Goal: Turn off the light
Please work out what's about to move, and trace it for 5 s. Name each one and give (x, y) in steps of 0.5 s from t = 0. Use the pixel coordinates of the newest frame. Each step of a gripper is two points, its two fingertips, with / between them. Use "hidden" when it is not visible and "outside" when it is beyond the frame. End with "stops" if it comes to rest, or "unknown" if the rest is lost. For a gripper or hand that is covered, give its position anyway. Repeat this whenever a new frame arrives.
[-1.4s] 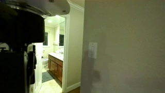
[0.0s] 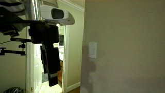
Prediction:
black robot gripper: (54, 85)/(46, 73) (63, 82)/(55, 72) (72, 78)/(63, 71) (78, 72)/(69, 66) (84, 63)/(75, 59) (88, 59)/(83, 57) (90, 56)/(89, 55) (92, 55)/(91, 55) (88, 57)/(87, 56) (79, 66)/(73, 63) (72, 72)/(64, 66)

